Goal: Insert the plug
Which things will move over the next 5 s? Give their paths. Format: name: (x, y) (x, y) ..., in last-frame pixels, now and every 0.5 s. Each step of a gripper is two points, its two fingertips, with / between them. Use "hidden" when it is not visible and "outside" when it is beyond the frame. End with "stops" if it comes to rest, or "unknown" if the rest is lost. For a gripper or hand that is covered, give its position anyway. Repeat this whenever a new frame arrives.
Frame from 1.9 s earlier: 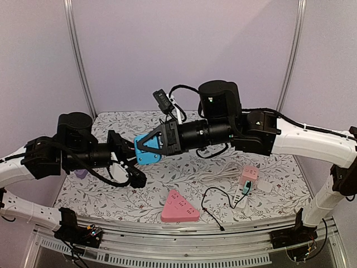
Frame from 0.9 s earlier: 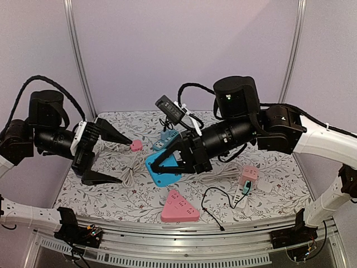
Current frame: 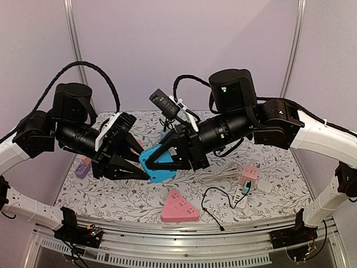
blue plug adapter: (158, 164) (169, 160) (180, 156) (181, 184) (184, 194) (186, 196) (187, 197) (186, 197) (186, 198) (183, 200) (179, 203)
robot's left gripper: (155, 165)/(149, 178) (155, 165)/(155, 167) (155, 157)/(152, 183) (147, 204)/(142, 225) (160, 215)/(152, 231) (164, 214)/(157, 227) (167, 214)/(161, 226) (168, 213)/(163, 223) (168, 214)/(163, 223) (169, 216)/(166, 222) (168, 214)/(166, 219)
robot's right gripper: (146, 164)/(147, 162) (156, 157)/(157, 154) (170, 156)/(172, 153) (176, 184)/(179, 183) (178, 194)/(180, 192) (181, 197)/(183, 195) (181, 198)/(183, 196) (181, 197)/(183, 195) (180, 198)/(182, 197) (179, 199)/(181, 198) (172, 203)/(175, 202)

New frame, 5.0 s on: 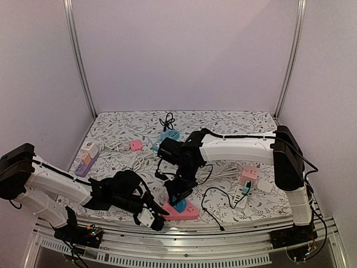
blue plug adapter: (179, 204) (187, 190) (195, 175) (202, 164) (203, 157) (206, 151) (210, 145) (221, 142) (275, 158) (265, 162) (256, 165)
pink cube socket: (249, 175) (249, 175) (249, 175) (249, 175) (249, 175) (249, 175) (249, 175) (249, 175) (249, 175) (244, 174) (239, 172)
bundled white cord: (220, 174) (220, 174) (220, 174) (220, 174) (220, 174) (220, 174) (220, 174) (220, 174) (219, 174) (215, 174) (210, 174)
robot's left gripper: (168, 214)/(166, 219) (168, 213)/(165, 218) (175, 174)/(172, 197) (191, 142)/(187, 169) (198, 161)/(193, 179) (199, 157)/(195, 179) (198, 164)/(197, 172) (193, 168)/(191, 181) (202, 149)/(200, 170) (238, 152)/(236, 173) (239, 165)/(237, 183)
robot's right gripper: (173, 203)/(175, 202) (181, 194)/(184, 193) (188, 172)/(190, 171) (195, 167)/(194, 165) (193, 157)/(192, 155) (192, 157)/(191, 154) (194, 152)/(194, 150) (211, 136)/(212, 135) (274, 159)/(277, 159) (265, 168)/(268, 168) (253, 167)/(256, 168)

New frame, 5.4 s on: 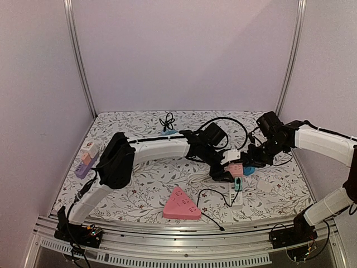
blue plug adapter: (248, 168) (248, 162) (246, 157) (234, 156) (224, 156) (221, 161) (218, 165) (218, 164) (218, 163) (220, 166) (218, 161)
white power strip: (236, 192) (224, 192) (215, 193) (214, 194) (213, 195) (213, 195) (213, 195) (215, 194) stops
pink cube socket: (235, 171) (223, 172) (214, 173) stops
teal charger: (238, 184) (227, 185) (218, 186) (218, 187) (218, 188) (218, 188) (218, 188) (219, 187) stops
thin black cable: (218, 203) (213, 205) stops
bundled white cord: (206, 175) (193, 176) (181, 176) stops
robot's left gripper: (233, 167)/(232, 181) (221, 167)/(223, 178) (205, 173)/(210, 185) (196, 167)/(202, 188) (149, 165)/(152, 188) (195, 168)/(202, 188) (204, 163)/(213, 182) (198, 163)/(206, 182) (209, 165)/(216, 183) (208, 170)/(213, 183) (209, 171)/(213, 182)
robot's right gripper: (244, 165)/(246, 165) (244, 158)/(246, 159) (242, 153)/(245, 153) (237, 152)/(240, 152) (215, 155)/(218, 154) (210, 159)/(213, 159) (213, 164)/(216, 164) (211, 158)/(214, 158) (213, 161)/(216, 161) (214, 165)/(217, 165) (213, 163)/(216, 163)

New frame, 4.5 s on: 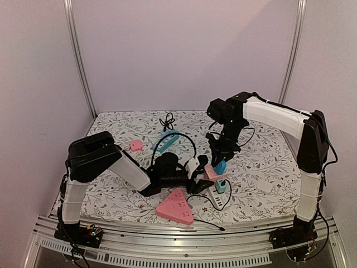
blue plug adapter: (220, 166) (218, 162) (217, 164) (216, 166) (218, 164) (223, 160) (223, 161) (222, 160) (224, 159) (219, 160) (213, 166)
white power strip: (216, 194) (216, 194) (216, 194) (216, 194) (216, 194) (216, 194) (216, 194) (214, 196) (213, 200) stops
pink cube socket: (214, 175) (214, 174) (214, 174) (214, 174) (213, 174) (213, 175) (213, 175) (212, 176) (211, 181) stops
teal charger: (221, 186) (221, 186) (221, 186) (221, 186) (221, 186) (220, 186) (220, 187) (219, 189) (218, 193) stops
robot's left gripper: (208, 170)/(213, 183) (209, 171)/(213, 182) (209, 171)/(213, 182) (209, 171)/(213, 182) (208, 171)/(213, 183) (208, 171)/(213, 183) (208, 171)/(213, 183) (207, 173)/(211, 185) (207, 172)/(210, 186) (206, 162)/(212, 181) (207, 171)/(209, 177)
robot's right gripper: (214, 165)/(217, 165) (213, 164)/(216, 164) (212, 164)/(215, 164) (211, 166)/(214, 166) (221, 163)/(224, 163) (219, 157)/(222, 157) (218, 162)/(220, 162) (217, 159)/(219, 159) (218, 159)/(220, 158) (214, 160)/(216, 159) (205, 166)/(207, 165)

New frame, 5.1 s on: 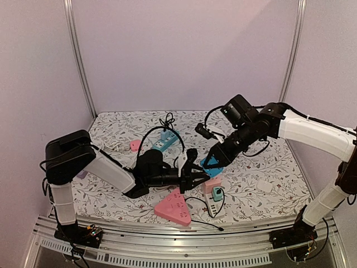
blue plug adapter: (212, 167) (214, 167) (213, 170) (213, 170) (213, 170) (213, 169) (212, 167) (213, 166) (213, 165) (214, 162) (218, 156)
robot's left gripper: (207, 171)/(209, 176) (207, 169)/(209, 184) (206, 168)/(206, 180) (207, 172)/(207, 175) (207, 175)/(207, 176) (207, 175)/(207, 175) (207, 173)/(207, 174) (207, 173)/(207, 174) (207, 173)/(207, 174) (207, 172)/(207, 173) (203, 164)/(205, 181)
robot's right gripper: (205, 166)/(207, 165) (208, 168)/(209, 166) (206, 171)/(207, 169) (206, 171)/(207, 169) (206, 170)/(207, 168) (207, 169)/(208, 167) (206, 171)/(210, 165) (213, 171)/(217, 160) (210, 174)/(213, 165) (208, 170)/(209, 167) (211, 163)/(212, 162)

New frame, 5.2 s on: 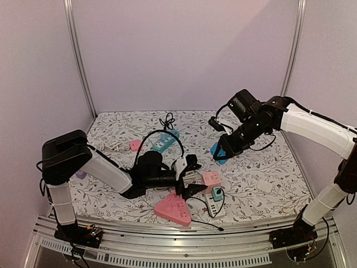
blue plug adapter: (219, 154) (219, 161) (218, 168) (220, 166) (222, 163) (219, 162) (216, 164) (213, 166) (214, 164) (215, 161) (214, 157)
robot's left gripper: (200, 166)/(207, 186) (203, 173)/(208, 190) (206, 175)/(210, 188) (207, 175)/(211, 188) (206, 176)/(211, 188) (203, 168)/(206, 185) (205, 172)/(206, 174) (206, 171)/(206, 172) (206, 169)/(206, 169) (206, 168)/(206, 168) (205, 166)/(207, 173)
robot's right gripper: (216, 157)/(218, 157) (215, 170)/(218, 170) (214, 172)/(217, 172) (215, 173)/(218, 173) (218, 167)/(221, 166) (217, 166)/(219, 165) (211, 170)/(214, 169) (209, 171)/(212, 170) (209, 168)/(211, 167) (209, 166)/(211, 167) (208, 162)/(210, 162)

